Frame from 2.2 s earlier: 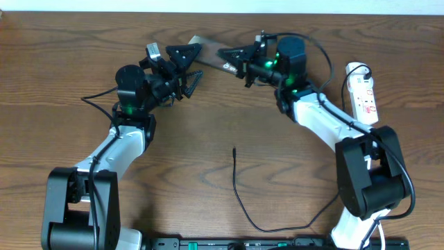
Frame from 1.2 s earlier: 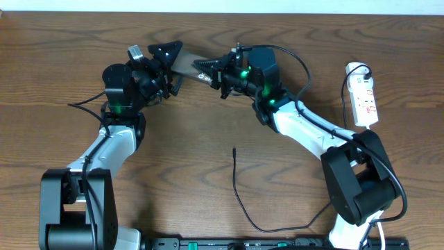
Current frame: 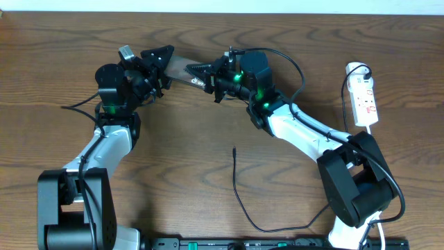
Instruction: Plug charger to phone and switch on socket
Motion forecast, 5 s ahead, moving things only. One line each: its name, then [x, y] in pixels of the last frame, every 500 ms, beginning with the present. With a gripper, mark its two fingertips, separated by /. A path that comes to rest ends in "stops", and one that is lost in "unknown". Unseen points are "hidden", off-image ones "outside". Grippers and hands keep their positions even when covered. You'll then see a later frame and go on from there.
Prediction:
Galaxy smartphone: [183, 71] [183, 71] [182, 71] [181, 72] [181, 72] [177, 73] [159, 74] [148, 89] [137, 103] stops
robot's left gripper: [174, 60]/[172, 48] [173, 57]/[172, 52] [173, 57]/[173, 55] [173, 58]/[172, 57] [172, 57]/[172, 56] [171, 59]/[171, 58] [136, 59]/[136, 58] [117, 69]/[116, 68] [132, 83]/[132, 82] stops
robot's right gripper: [187, 69]/[188, 70] [187, 69]/[187, 70] [186, 70]/[187, 70] [186, 70]/[186, 71] [184, 70]/[185, 77] [181, 60]/[187, 88] [182, 64]/[189, 92] [180, 72]/[191, 94] [182, 92]/[198, 103] [213, 96]/[240, 108] [223, 125]/[256, 127]

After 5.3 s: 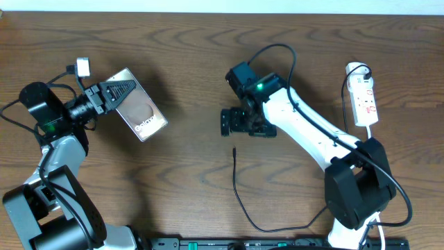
robot's right gripper: [226, 133]/[258, 135] [230, 143]/[261, 144] [221, 156]/[251, 157] [224, 158]/[246, 159] [231, 158]/[239, 159] [234, 159]/[235, 159] [235, 161]/[237, 161] [236, 161]/[239, 162] [234, 158]/[239, 158] [238, 158]/[238, 158] [238, 160]/[238, 160]

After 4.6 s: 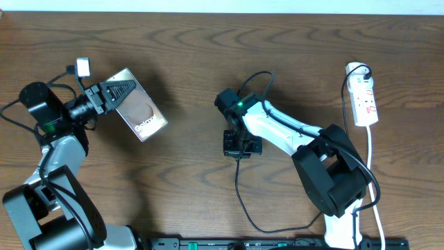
Galaxy smartphone: [137, 105] [137, 105] [137, 105] [137, 105] [137, 105] [137, 105] [137, 105] [137, 105] [137, 105] [145, 105] [154, 106]
black charger cable: [289, 228] [290, 231] [286, 224] [284, 221] [299, 232] [302, 235] [301, 234] [293, 229] [281, 220] [273, 212] [271, 210]
robot's left gripper: [134, 84]/[134, 84] [134, 84]/[134, 84] [134, 84]/[134, 84] [134, 84]/[134, 84] [134, 84]/[134, 84] [134, 84]/[134, 84] [134, 85]/[134, 85] [134, 85]/[134, 85] [134, 85]/[134, 85] [143, 85]/[143, 85] [157, 86]/[157, 86]
robot's right gripper: [238, 158]/[238, 158] [238, 160]/[238, 160] [211, 159]/[211, 159] [203, 155]/[203, 155] [239, 169]/[239, 169] [251, 174]/[251, 174] [248, 176]/[248, 176] [228, 171]/[228, 171] [198, 164]/[198, 164] [181, 149]/[181, 149] [180, 149]/[180, 149]

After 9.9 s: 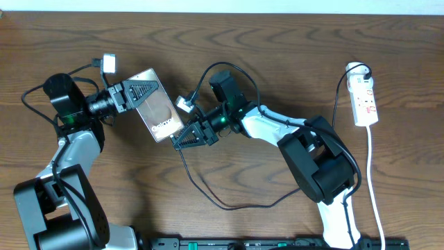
robot's left gripper: [157, 86]/[157, 86] [157, 86]/[157, 86] [157, 86]/[157, 86] [156, 85]/[156, 86] [148, 85]/[149, 85] stops

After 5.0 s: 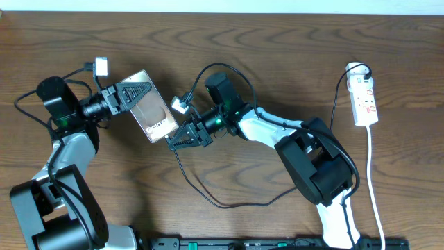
Galaxy smartphone: [148, 106] [148, 106] [148, 107] [148, 107] [148, 107] [148, 107] [148, 108] [149, 109] [146, 110] [134, 111] [132, 123]
robot's left gripper: [149, 87]/[149, 87] [149, 87]/[149, 87] [149, 87]/[149, 87] [149, 87]/[149, 88] [149, 87]/[149, 87] [149, 87]/[149, 87] [149, 87]/[149, 87] [150, 90]/[151, 90] [150, 91]/[150, 91] [125, 87]/[125, 87] [121, 112]/[121, 111]
robot's right gripper: [169, 146]/[169, 146] [169, 145]/[169, 145] [168, 144]/[168, 144] [168, 144]/[168, 144] [168, 144]/[168, 144] [168, 143]/[168, 143] [168, 143]/[168, 143] [168, 147]/[167, 138] [169, 146]/[168, 136] [180, 130]/[180, 122] [198, 103]/[201, 102]

